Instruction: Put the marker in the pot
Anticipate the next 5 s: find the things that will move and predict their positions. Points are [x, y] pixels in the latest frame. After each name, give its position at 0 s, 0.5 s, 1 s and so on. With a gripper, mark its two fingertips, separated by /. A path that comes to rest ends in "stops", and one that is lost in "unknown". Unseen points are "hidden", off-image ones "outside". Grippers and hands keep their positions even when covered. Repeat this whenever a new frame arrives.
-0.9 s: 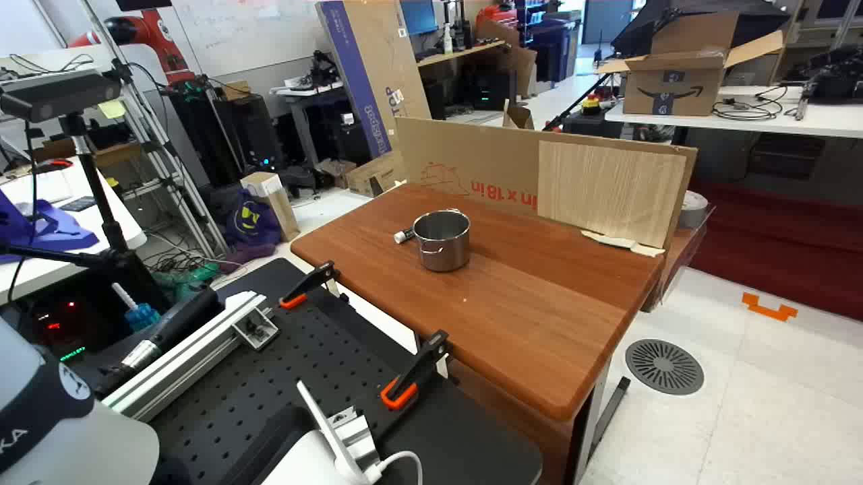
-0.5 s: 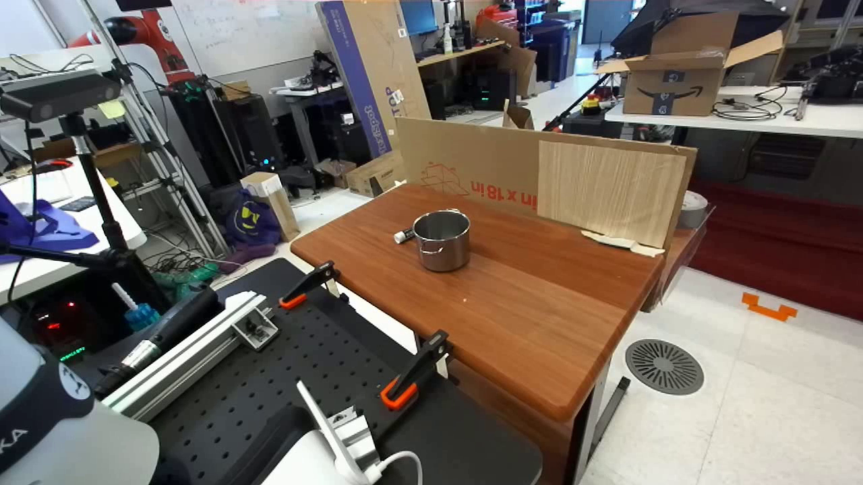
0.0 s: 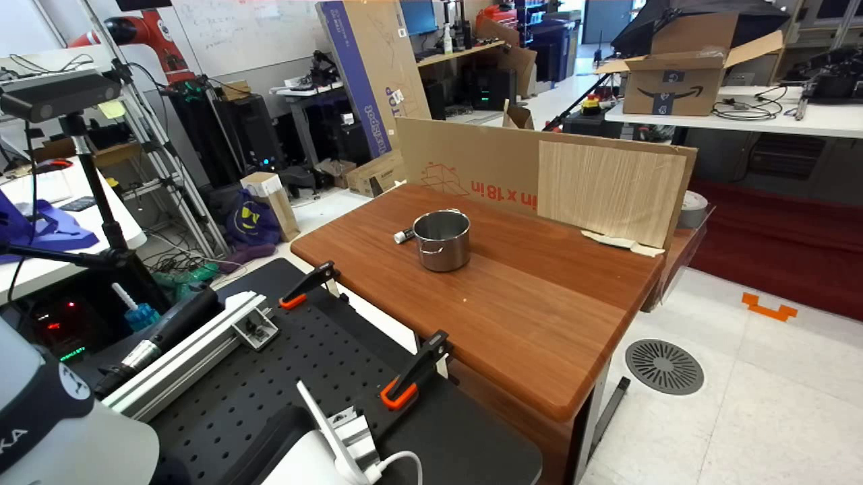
gripper: outside outside outside outside outside [439, 37]/[401, 37] [452, 107]/[417, 92] [450, 137]/[419, 122] [447, 167]/[418, 151] [439, 195]/[411, 179] [437, 216]/[412, 202]

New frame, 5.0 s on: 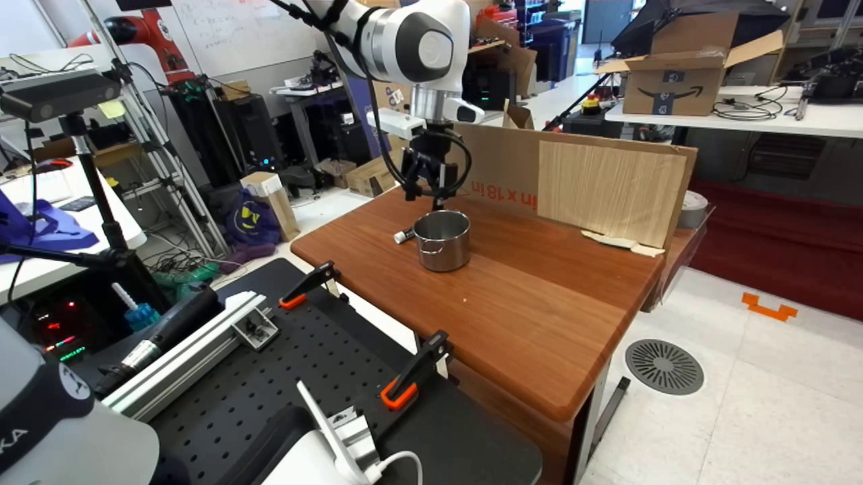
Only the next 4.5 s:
black and white marker: [422, 225] [422, 225] [423, 226] [426, 221] [431, 197] [442, 187] [452, 193] [458, 205] [456, 219] [456, 226]
gripper: [437, 216]/[412, 202] [439, 228]/[419, 219] [437, 227]/[431, 224] [439, 224]/[434, 222] [446, 192]/[441, 190] [457, 182]/[451, 179] [470, 185]/[464, 182] [475, 198]/[470, 196] [472, 217]/[467, 215] [478, 219]/[461, 210]

